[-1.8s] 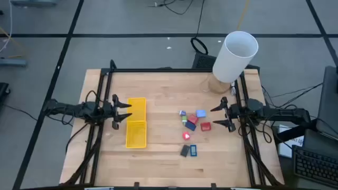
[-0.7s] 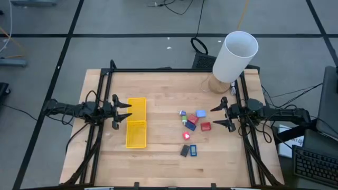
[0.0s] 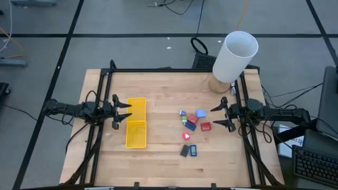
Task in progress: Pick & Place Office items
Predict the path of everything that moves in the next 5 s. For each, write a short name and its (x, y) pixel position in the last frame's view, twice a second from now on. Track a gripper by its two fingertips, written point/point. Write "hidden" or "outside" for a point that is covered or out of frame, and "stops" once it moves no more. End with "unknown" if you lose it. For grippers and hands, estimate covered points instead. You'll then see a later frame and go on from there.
robot's right gripper: (212, 123)/(210, 113) (212, 123)/(210, 113) (212, 123)/(210, 113) (212, 123)/(210, 113) (212, 123)/(210, 113) (213, 121)/(210, 113) (213, 120)/(210, 113) (217, 132)/(211, 124) (208, 136)/(205, 126) (205, 132)/(204, 122) (205, 132)/(204, 122)

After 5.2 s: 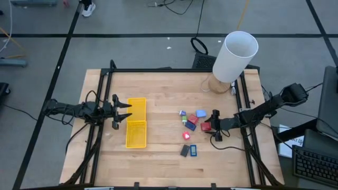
dark red small box: (206, 127) (206, 128) (206, 128) (205, 129) (204, 130) (203, 130) (203, 131) (202, 130) (201, 125) (191, 124) (180, 115)
robot's left gripper: (132, 106)/(132, 114) (132, 106)/(132, 114) (132, 106)/(132, 114) (132, 106)/(132, 114) (132, 106)/(132, 114) (132, 106)/(132, 114) (132, 106)/(132, 114) (132, 106)/(132, 113) (131, 104)/(130, 110) (137, 105)/(137, 109) (153, 109)/(154, 117)
robot's right gripper: (205, 132)/(204, 123) (205, 132)/(204, 126) (205, 133)/(204, 126) (205, 133)/(204, 126) (204, 134)/(202, 127) (203, 135)/(201, 128) (202, 136)/(200, 128) (202, 135)/(200, 127) (201, 131)/(199, 123) (189, 129)/(188, 120) (178, 118)/(178, 110)

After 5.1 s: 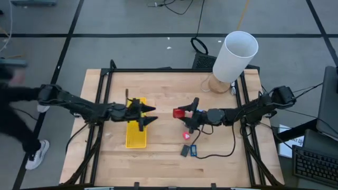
dark red small box: (178, 113) (179, 113) (179, 113) (179, 113) (177, 113) (169, 111) (161, 109) (152, 108) (144, 107) (139, 106) (136, 106)
robot's left gripper: (157, 109)/(159, 117) (174, 107)/(179, 116) (178, 106)/(182, 115) (178, 107)/(181, 114) (179, 111)/(181, 114) (179, 109)/(181, 113) (166, 103)/(168, 106) (151, 107)/(153, 110) (144, 107)/(146, 109) (138, 105)/(141, 107) (135, 105)/(138, 107)
robot's right gripper: (177, 116)/(178, 108) (177, 115)/(179, 108) (177, 115)/(179, 108) (177, 115)/(179, 108) (177, 115)/(179, 108) (177, 116)/(179, 107) (184, 113)/(187, 102) (193, 110)/(196, 99) stops

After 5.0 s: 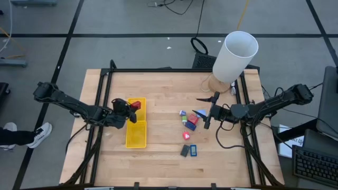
dark red small box: (136, 106) (135, 105) (136, 109) (137, 114) (137, 114) (137, 114) hidden hidden hidden hidden hidden
robot's left gripper: (135, 105)/(138, 107) (134, 105)/(137, 107) (134, 106)/(138, 109) (134, 106)/(138, 109) (144, 107)/(147, 112) (151, 103)/(154, 111) (155, 103)/(157, 114) stops
robot's right gripper: (193, 110)/(196, 99) (193, 110)/(196, 99) (193, 110)/(196, 99) (193, 110)/(196, 99) (193, 113)/(196, 103) (198, 111)/(200, 102) (200, 118)/(200, 109) (200, 121)/(201, 113) stops

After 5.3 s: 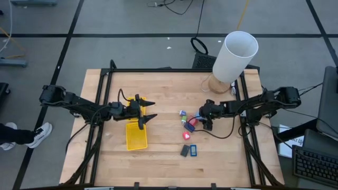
light blue small box: (200, 116) (200, 116) (200, 116) (199, 116) (199, 116) (199, 116) (199, 116) (198, 115) (196, 114) (195, 113) (194, 110)
robot's left gripper: (155, 103)/(157, 114) (155, 103)/(157, 114) (155, 104)/(157, 114) (155, 104)/(157, 114) (155, 104)/(157, 114) (155, 104)/(157, 114) (155, 104)/(157, 114) (155, 104)/(157, 114) (156, 104)/(157, 114) (156, 104)/(157, 114) (162, 105)/(165, 115)
robot's right gripper: (201, 121)/(202, 113) (202, 121)/(203, 113) (204, 121)/(205, 114) (202, 120)/(203, 113) (200, 120)/(201, 113) (201, 120)/(202, 113) (200, 120)/(201, 113) (200, 120)/(201, 113) (200, 119)/(201, 113) (194, 119)/(194, 112) (192, 117)/(192, 109)

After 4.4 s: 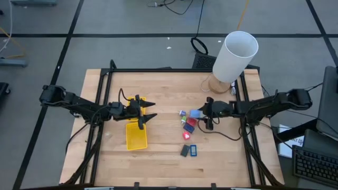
light blue small box: (195, 113) (194, 111) (193, 108) (190, 110) (184, 111) (185, 110) (185, 110) (185, 110) (178, 106) (161, 102) (141, 101)
robot's left gripper: (156, 104)/(157, 114) (159, 104)/(162, 114) (173, 103)/(178, 111) (182, 107)/(187, 114) (184, 107)/(188, 115) (183, 108)/(187, 115) (184, 109)/(186, 114) (183, 108)/(185, 112) (181, 106)/(182, 109) (156, 99)/(158, 102) (139, 101)/(141, 103)
robot's right gripper: (196, 118)/(196, 111) (192, 120)/(192, 112) (193, 111)/(195, 104) (190, 114)/(192, 106) (185, 115)/(187, 108) (185, 112)/(188, 106) (185, 112)/(188, 106) (185, 112)/(188, 106) (185, 113)/(189, 105) (191, 112)/(195, 103) (200, 108)/(204, 99)

